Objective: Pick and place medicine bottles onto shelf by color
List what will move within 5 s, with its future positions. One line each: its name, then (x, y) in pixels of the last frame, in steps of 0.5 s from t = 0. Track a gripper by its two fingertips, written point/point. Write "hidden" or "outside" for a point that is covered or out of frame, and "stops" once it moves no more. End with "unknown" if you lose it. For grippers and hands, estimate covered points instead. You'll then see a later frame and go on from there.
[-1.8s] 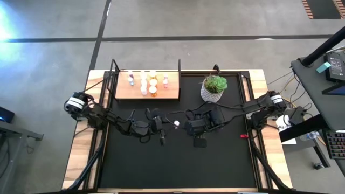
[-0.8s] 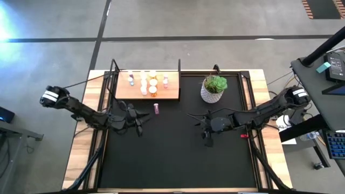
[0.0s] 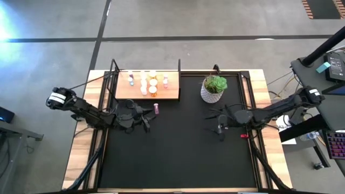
pink bottle with white cap: (156, 109) (156, 109) hidden hidden hidden (170, 113) (181, 124) (183, 129) stops
left gripper: (156, 116)/(154, 109) (158, 113)/(155, 108) (159, 110)/(154, 109) (162, 112)/(159, 110) (166, 114)/(163, 110) (171, 117)/(169, 113) (182, 127)/(181, 123) (184, 131)/(184, 127) (183, 132)/(184, 128) (183, 133)/(184, 129) (182, 136)/(184, 125)
right gripper: (205, 129)/(204, 119) (207, 128)/(206, 119) (206, 129)/(206, 120) (206, 128)/(206, 119) (206, 128)/(205, 119) (204, 128)/(204, 119) (198, 130)/(198, 119) (187, 134)/(187, 123) (180, 135)/(179, 127) (182, 133)/(181, 128) (183, 133)/(182, 129)

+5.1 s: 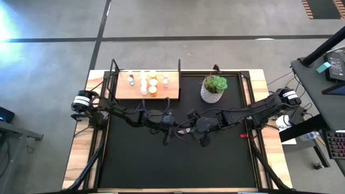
pink bottle with white cap: (184, 131) (183, 130) hidden hidden hidden hidden hidden (182, 113) (168, 102) (163, 99) (164, 96)
left gripper: (182, 136)/(184, 124) (183, 137)/(186, 123) (184, 136)/(186, 123) (185, 133)/(186, 126) (185, 131)/(185, 127) (185, 130)/(185, 126) (184, 125)/(184, 121) (183, 114)/(181, 111) (169, 104)/(166, 101) (165, 100)/(162, 98) (166, 97)/(162, 95)
right gripper: (183, 133)/(182, 129) (182, 133)/(181, 129) (180, 133)/(179, 128) (180, 132)/(179, 128) (180, 132)/(179, 126) (183, 133)/(180, 124) (190, 131)/(187, 121) (201, 127)/(199, 117) (206, 126)/(206, 115) (208, 125)/(211, 112) (208, 125)/(210, 112)

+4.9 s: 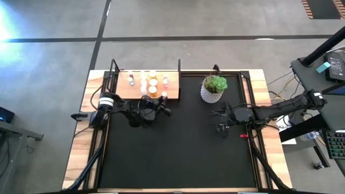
left gripper: (166, 98)/(162, 95) (166, 95)/(162, 94) (167, 94)/(163, 93) (167, 93)/(163, 91) (167, 92)/(164, 90) (168, 91)/(163, 89) (169, 91)/(162, 89) (170, 92)/(163, 89) (172, 93)/(165, 89) (174, 94)/(167, 89) (177, 118)/(174, 110)

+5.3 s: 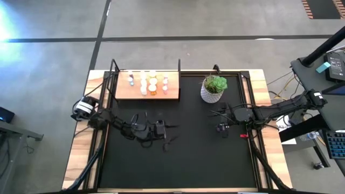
left gripper: (179, 136)/(180, 126) (176, 154)/(177, 144) (175, 152)/(176, 142) (175, 151)/(176, 139) (174, 149)/(175, 137) (174, 147)/(174, 136) (173, 145)/(173, 135) (174, 145)/(174, 134) (174, 145)/(174, 134) (175, 142)/(174, 132) (178, 135)/(174, 128)
right gripper: (208, 125)/(210, 112) (208, 125)/(210, 112) (207, 122)/(208, 113) (206, 121)/(206, 114) (210, 124)/(210, 118) (214, 127)/(213, 121) (216, 130)/(214, 124) (212, 128)/(211, 123) (208, 127)/(207, 123) (196, 127)/(195, 123) (178, 129)/(178, 125)

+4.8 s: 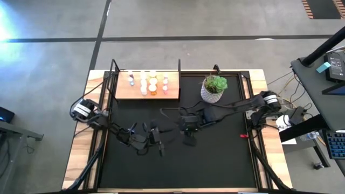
dark bottle with white cap: hidden hidden hidden hidden (172, 126) (161, 120) (154, 117) (154, 117) (154, 116) (146, 105) (139, 99)
left gripper: (177, 136)/(174, 129) (178, 134)/(175, 126) (177, 131)/(176, 127) (177, 131)/(176, 127) (173, 128)/(171, 124) (161, 122)/(159, 118) (155, 120)/(153, 116) (155, 120)/(153, 116) (155, 119)/(153, 115) (148, 107)/(144, 104) (141, 100)/(137, 99)
right gripper: (180, 128)/(180, 124) (175, 130)/(175, 127) (175, 130)/(175, 127) (178, 133)/(177, 124) (189, 133)/(188, 123) (203, 129)/(202, 120) (211, 124)/(211, 114) (214, 119)/(215, 110) stops

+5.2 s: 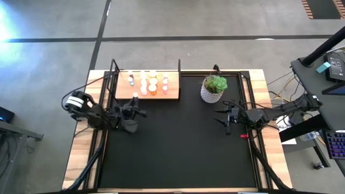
dark bottle with white cap: (136, 97) (132, 93) (132, 92) stops
left gripper: (138, 98)/(134, 97) (134, 93)/(130, 93) (134, 92)/(129, 92) (134, 91)/(129, 91) (134, 90)/(129, 90) (135, 90)/(128, 90) (136, 90)/(128, 90) (137, 88)/(128, 88) (137, 86)/(128, 86) (138, 85)/(130, 83) (141, 86)/(133, 81)

